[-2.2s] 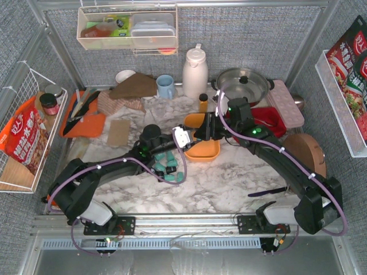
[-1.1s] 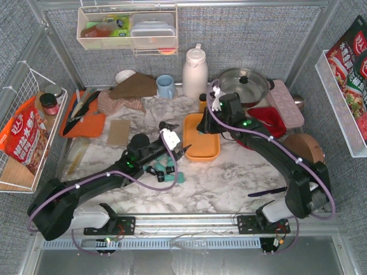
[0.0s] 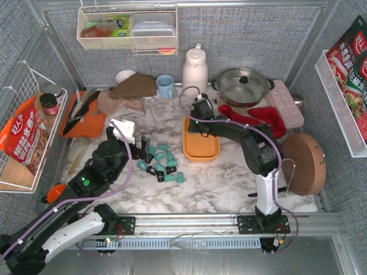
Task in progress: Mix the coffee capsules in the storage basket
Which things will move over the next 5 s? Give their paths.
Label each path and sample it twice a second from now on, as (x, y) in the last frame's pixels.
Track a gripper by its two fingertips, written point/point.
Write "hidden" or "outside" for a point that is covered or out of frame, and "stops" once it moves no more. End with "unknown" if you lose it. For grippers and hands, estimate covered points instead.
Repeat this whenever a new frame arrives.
teal coffee capsule: (142, 165) (142, 165) (142, 165) (142, 165) (142, 165) (142, 165) (142, 165) hidden hidden (165, 147) (168, 149)
robot's left gripper: (128, 133)/(150, 140) (129, 134)/(150, 141) (129, 135)/(150, 141) (132, 136)/(153, 143) (133, 152)/(151, 151) (132, 163)/(140, 158) (136, 165)/(143, 160) (136, 169)/(144, 163) (137, 160)/(142, 156) (159, 142)/(165, 145) (171, 144)/(175, 151)
robot's right gripper: (189, 128)/(193, 128) (187, 126)/(191, 126) (185, 125)/(193, 126) (189, 123)/(197, 123) (196, 135)/(202, 133) (204, 148)/(209, 146) (208, 152)/(214, 149) (209, 152)/(215, 149) (208, 154)/(213, 151) (198, 150)/(204, 145) (190, 151)/(196, 145)

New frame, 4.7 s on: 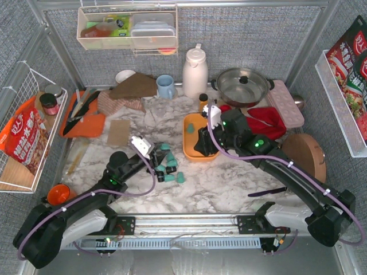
teal coffee capsule: (165, 147) (171, 150) (176, 150) (179, 148) hidden hidden hidden hidden hidden (196, 128) (196, 128)
robot's left gripper: (164, 144)/(170, 150) (174, 148)/(178, 157) (178, 146)/(181, 155) (181, 145)/(185, 154) (183, 144)/(186, 152) (182, 139)/(188, 158) (171, 138)/(182, 158) (133, 132)/(153, 135) (129, 142)/(150, 143) (132, 143)/(152, 144) (138, 153)/(156, 152)
robot's right gripper: (194, 148)/(200, 143) (186, 152)/(194, 145) (180, 154)/(189, 148) (178, 153)/(188, 147) (177, 152)/(185, 148) (180, 150)/(185, 148) (188, 143)/(194, 140) (197, 126)/(203, 125) (193, 126)/(199, 125) (189, 124)/(200, 123) (198, 128)/(209, 125)

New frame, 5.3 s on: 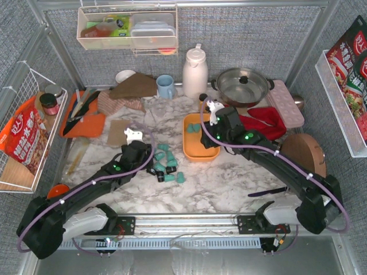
black coffee capsule: hidden hidden hidden hidden hidden hidden (179, 146) (182, 147) (185, 149) (185, 150) hidden
robot's left gripper: (136, 159)/(152, 158) (140, 159)/(152, 160) (146, 159)/(154, 160) (144, 161)/(154, 162) (147, 160)/(152, 160) (151, 152)/(156, 153) (169, 146)/(172, 151) (184, 146)/(186, 152) (187, 148)/(189, 153) (187, 147)/(190, 153) (184, 140)/(193, 161)
robot's right gripper: (201, 140)/(210, 137) (202, 144)/(210, 140) (202, 145)/(210, 142) (201, 146)/(209, 142) (200, 146)/(208, 142) (199, 144)/(207, 140) (187, 149)/(197, 143) (182, 151)/(191, 146) (183, 151)/(193, 145) (184, 151)/(192, 147) (186, 150)/(192, 146)

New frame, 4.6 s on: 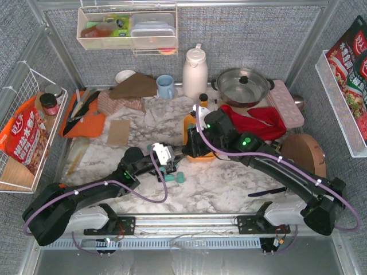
black coffee capsule: (185, 150) hidden hidden hidden hidden hidden (206, 127) stops
robot's left gripper: (187, 148)/(190, 153) (182, 141)/(191, 161) (150, 127)/(169, 138) (136, 137)/(157, 145) (136, 138)/(157, 146) (137, 138)/(157, 147) (136, 139)/(157, 147) (138, 139)/(158, 148) (146, 149)/(165, 155) (136, 172)/(152, 163) (151, 172)/(160, 155)
robot's right gripper: (185, 151)/(191, 147) (187, 149)/(193, 145) (201, 130)/(208, 127) (200, 124)/(206, 122) (202, 124)/(208, 122) (202, 123)/(208, 122) (201, 125)/(209, 123) (202, 120)/(211, 118) (209, 128)/(218, 125) (215, 143)/(225, 139) (221, 150)/(230, 147)

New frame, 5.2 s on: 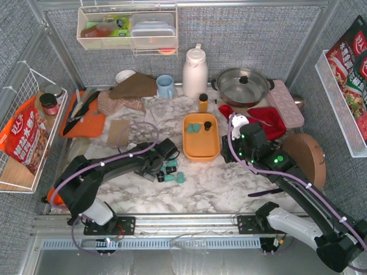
robot's left gripper: (152, 175)/(160, 159) (151, 174)/(156, 163) (152, 176)/(157, 166) (152, 178)/(156, 169) (152, 172)/(152, 172) (147, 158)/(147, 158) (164, 149)/(165, 149) (181, 158)/(181, 159) (187, 159)/(187, 159) (188, 159)/(189, 160) (182, 148)/(192, 168)
robot's right gripper: (221, 152)/(230, 148) (219, 152)/(228, 148) (219, 152)/(228, 148) (219, 152)/(228, 148) (219, 152)/(228, 148) (219, 152)/(228, 148) (218, 150)/(227, 146) (207, 152)/(214, 147) (187, 161)/(196, 152) (185, 159)/(194, 150) (187, 156)/(192, 152)

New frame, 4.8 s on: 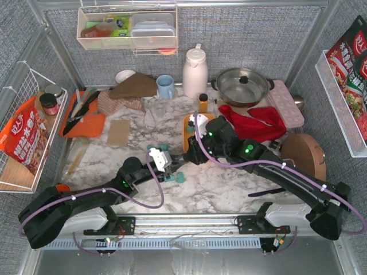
black coffee capsule: (188, 156) hidden hidden (201, 137) (203, 138) (203, 138) (203, 138) (203, 138) (203, 138) (203, 138) hidden
black coffee capsule: (161, 176) (161, 176) (161, 176) (161, 176) (161, 176) (161, 176) (161, 176) (161, 176) (161, 176) hidden (173, 154)
robot's left gripper: (188, 158)/(189, 160) (174, 148)/(186, 167) (143, 133)/(163, 141) (136, 142)/(157, 149) (141, 148)/(161, 153) (147, 165)/(163, 166) (153, 176)/(164, 175) (155, 176)/(164, 175) (158, 177)/(164, 176) (158, 171)/(164, 171) (167, 156)/(172, 160)
robot's right gripper: (187, 156)/(191, 153) (190, 147)/(196, 143) (196, 130)/(202, 127) (197, 136)/(203, 133) (196, 135)/(205, 132) (199, 131)/(210, 127) (204, 139)/(214, 134) (205, 140)/(215, 136) (206, 141)/(216, 136) (206, 143)/(216, 138) (193, 151)/(203, 145)

